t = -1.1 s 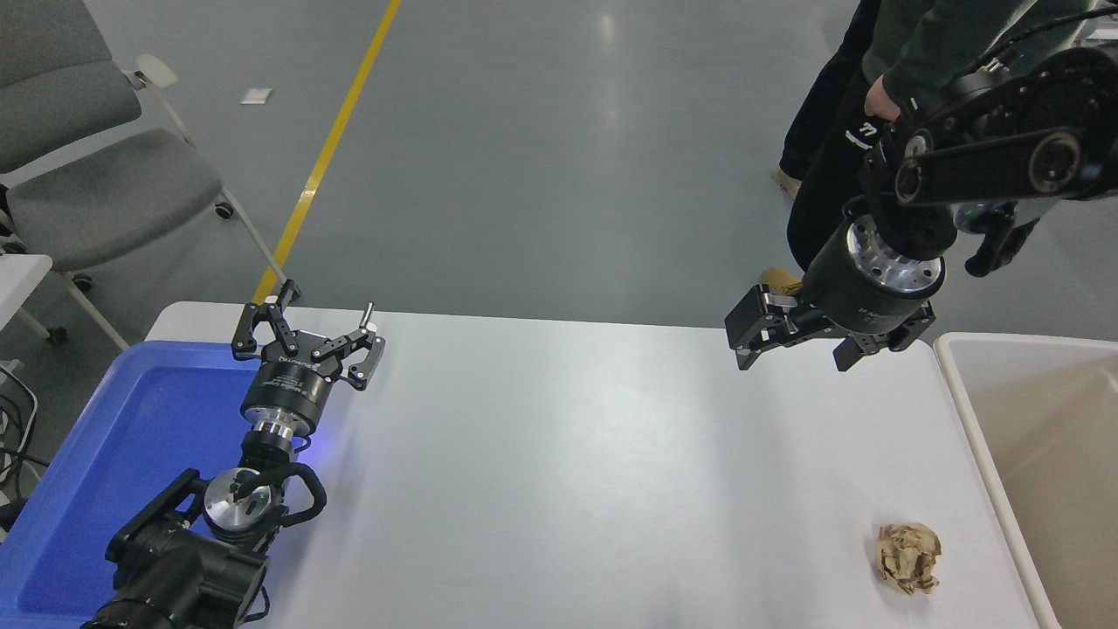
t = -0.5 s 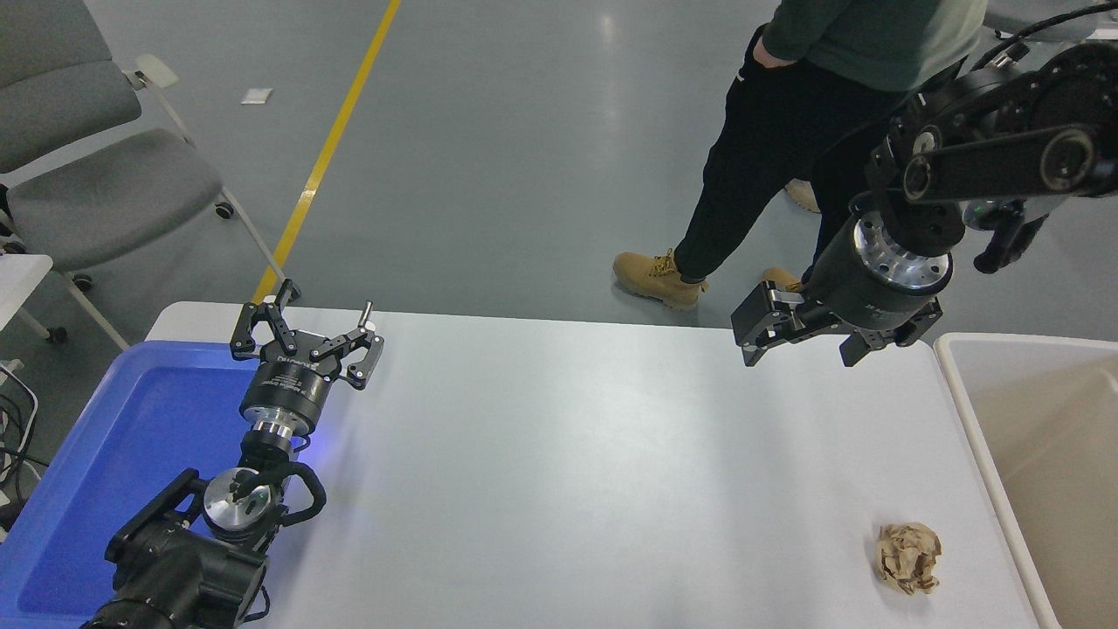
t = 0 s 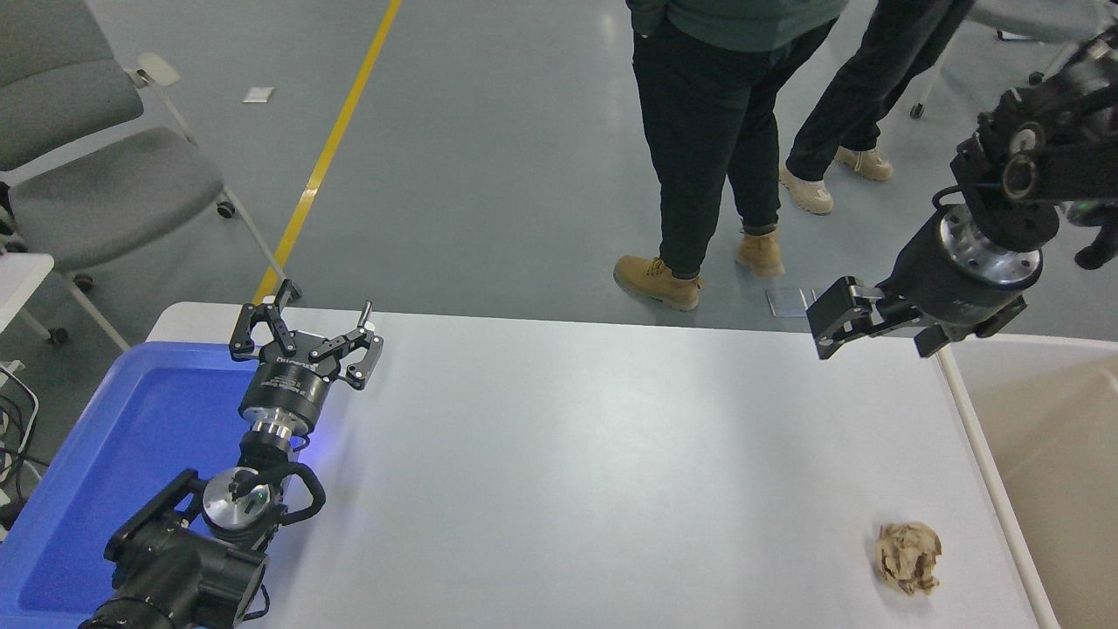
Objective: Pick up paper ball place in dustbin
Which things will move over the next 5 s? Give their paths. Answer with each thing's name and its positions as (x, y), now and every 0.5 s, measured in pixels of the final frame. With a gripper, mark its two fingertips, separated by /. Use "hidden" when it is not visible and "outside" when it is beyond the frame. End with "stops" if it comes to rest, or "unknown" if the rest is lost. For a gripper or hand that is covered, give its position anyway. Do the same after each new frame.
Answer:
crumpled brown paper ball: (908, 557) (908, 557) (908, 557) (908, 557) (908, 557) (902, 556) (895, 545) (939, 493) (1020, 384) hidden hidden
robot's right gripper: (822, 350)/(914, 349) (940, 420)/(1034, 428) (931, 488)/(1015, 501) (906, 517)/(985, 530) (891, 542)/(967, 553) (890, 554)/(927, 558) (898, 553)/(898, 553) (941, 509)/(941, 509) (1058, 353)/(1058, 353) outside outside

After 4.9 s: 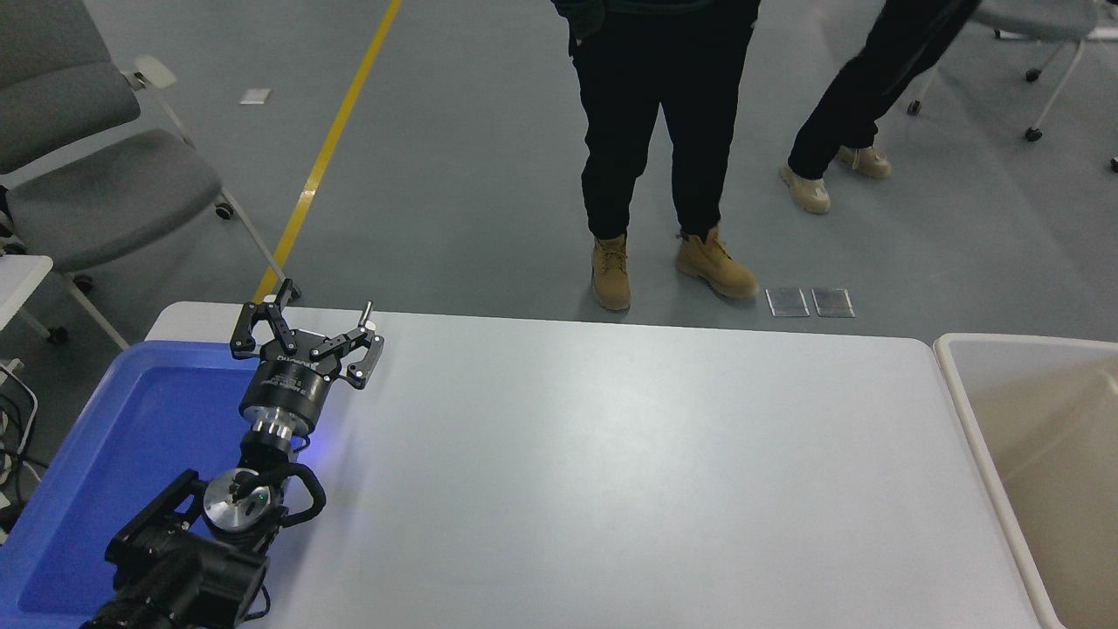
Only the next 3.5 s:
robot's right gripper: outside outside outside outside outside (1109, 389)/(1094, 456) (989, 272)/(948, 333) (871, 210)/(816, 266)

